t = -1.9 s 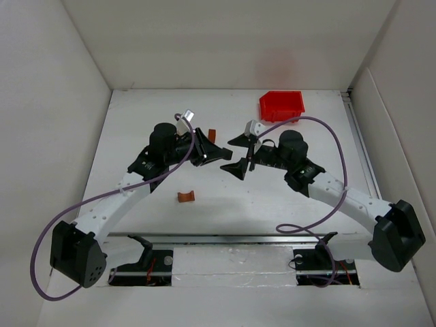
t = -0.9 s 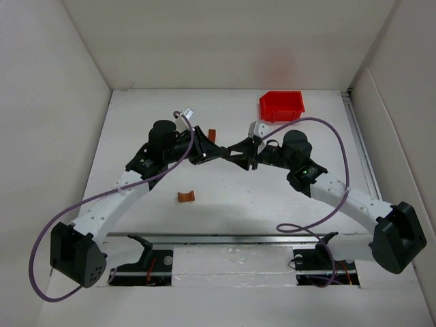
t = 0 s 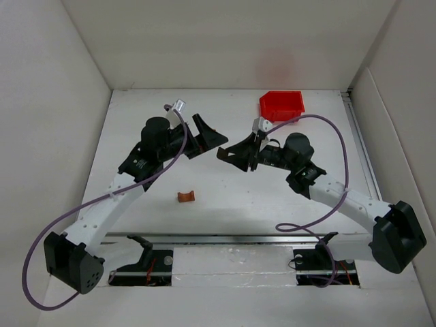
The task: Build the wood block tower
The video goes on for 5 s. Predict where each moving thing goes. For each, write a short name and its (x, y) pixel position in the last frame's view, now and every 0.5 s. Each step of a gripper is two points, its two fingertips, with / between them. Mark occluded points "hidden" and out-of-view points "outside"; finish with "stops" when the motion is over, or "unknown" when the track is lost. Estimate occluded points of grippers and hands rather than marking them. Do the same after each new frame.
dark brown half-round wood block: (222, 154) (232, 141) (236, 136) (232, 131) (223, 132) (220, 134) (219, 133) (218, 133) (219, 131) (221, 129) hidden
robot's left gripper: (212, 146)/(228, 139) (207, 126)/(221, 131) (220, 128)/(223, 139) (221, 131)/(222, 140) (220, 130)/(222, 141) (218, 132)/(220, 140) (218, 132)/(220, 138) (218, 130)/(219, 137) (217, 131)/(219, 135) (218, 123)/(221, 127) (191, 94)/(198, 96)
robot's right gripper: (223, 157)/(225, 150) (233, 145)/(235, 141) (245, 137)/(244, 132) (239, 132)/(238, 127) (228, 136)/(226, 131) (224, 136)/(223, 132) (222, 136)/(221, 131) (222, 136)/(221, 131) (221, 137)/(220, 132) (227, 139)/(226, 126) (263, 135)/(275, 129)

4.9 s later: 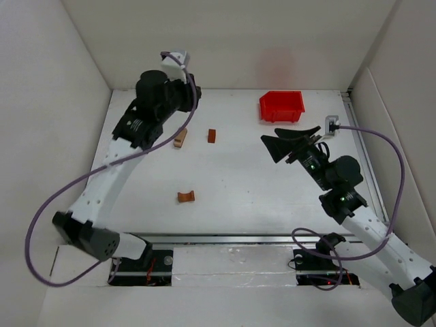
robot's left gripper: (192, 91)/(200, 93) (172, 128)/(178, 131) (177, 116)/(182, 119) (177, 124)/(183, 126) (177, 128)/(183, 130) (177, 130)/(183, 132) (177, 132)/(182, 134) (177, 130)/(183, 132) (177, 130)/(184, 132) (176, 130)/(185, 133) (155, 107)/(181, 111)
robot's right gripper: (262, 134)/(274, 128) (263, 152)/(280, 146) (261, 158)/(278, 150) (258, 160)/(275, 153) stops

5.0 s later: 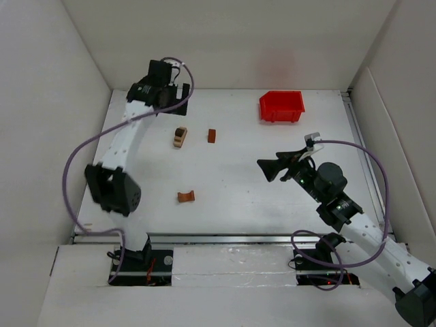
orange-brown arch wood block: (186, 197) (186, 197) (186, 197) (185, 199) (197, 196) (219, 168) (211, 163) (202, 157) (204, 160) (200, 159) (194, 154)
robot's left gripper: (155, 107)/(181, 111) (143, 149)/(168, 142) (129, 165)/(154, 153) (136, 162)/(161, 153) (143, 161)/(167, 153) (190, 165)/(201, 155) (205, 158)/(202, 145) (204, 159)/(200, 149) (200, 150)/(200, 149) (203, 153)/(194, 143) (201, 152)/(190, 145)
robot's right gripper: (258, 159)/(275, 153) (215, 175)/(232, 166) (192, 193)/(202, 187) (189, 193)/(193, 191) (200, 189)/(203, 187) (225, 159)/(228, 157) (215, 155)/(217, 151) (204, 149)/(206, 144) (204, 149)/(205, 145) (202, 150)/(203, 146) (192, 143)/(192, 139)

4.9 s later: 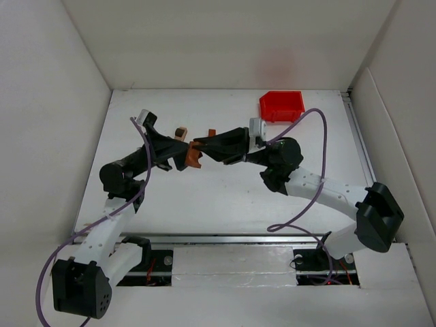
orange-brown arch wood block: (194, 155) (194, 151) (196, 141) (193, 144) (195, 163) (195, 161) (195, 159) (200, 163) (204, 166) (200, 162) (199, 158)
robot's left gripper: (201, 152)/(190, 144) (200, 151)/(195, 147) (200, 132)/(199, 134) (194, 140)/(198, 146) (196, 156)/(198, 164) (196, 153)/(198, 161) (196, 152)/(198, 160) (196, 147)/(200, 177) (198, 156)/(198, 178) (199, 153)/(200, 162) (199, 152)/(200, 160)
robot's right gripper: (193, 143)/(194, 139) (195, 141)/(195, 137) (213, 138)/(218, 114) (216, 130)/(217, 113) (194, 152)/(193, 141) (197, 158)/(195, 145) (194, 157)/(193, 150) (202, 160)/(200, 152) (207, 165)/(203, 157) (201, 158)/(199, 150) (199, 156)/(198, 148)

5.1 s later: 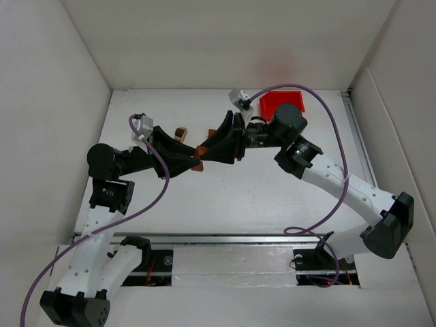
orange-brown arch wood block: (200, 158) (199, 155) (200, 155) (199, 150) (189, 122) (179, 106) (176, 115) (176, 122) (176, 128) (176, 130) (178, 132)
robot's left gripper: (198, 152)/(200, 159) (197, 147)/(199, 154) (197, 147)/(199, 155) (198, 148)/(199, 156) (182, 107)/(188, 110) (175, 107)/(181, 109) (173, 108)/(179, 110) (176, 114)/(182, 116) (176, 121)/(182, 123) (176, 123)/(182, 125) (176, 126)/(182, 127)
robot's right gripper: (199, 155)/(198, 147) (200, 153)/(200, 145) (201, 152)/(200, 145) (206, 155)/(202, 138) (242, 135)/(252, 120) (254, 160)/(269, 148) (253, 162)/(267, 149) (251, 163)/(265, 150) (249, 165)/(262, 152) stops

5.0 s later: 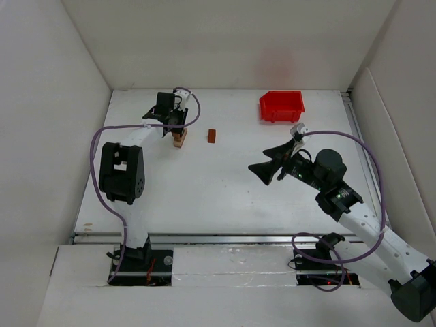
red-brown triangular wood block: (212, 136) (212, 136) (212, 136) (212, 136) (212, 136) (212, 136) (212, 136) (212, 136) hidden (218, 142) (229, 144)
robot's left gripper: (176, 126)/(182, 128) (176, 126)/(182, 128) (176, 126)/(182, 128) (176, 127)/(182, 129) (173, 128)/(185, 131) (170, 116)/(192, 122) (176, 86)/(198, 89) (144, 117)/(169, 109) (154, 123)/(178, 117) (158, 123)/(182, 117) (203, 132)/(211, 130)
robot's right gripper: (248, 166)/(261, 152) (248, 167)/(261, 153) (248, 167)/(260, 153) (248, 167)/(260, 153) (248, 168)/(260, 153) (248, 166)/(261, 152) (251, 157)/(270, 151) (206, 129)/(227, 128) (204, 135)/(218, 134) (219, 147)/(226, 146) (233, 142)/(232, 139)

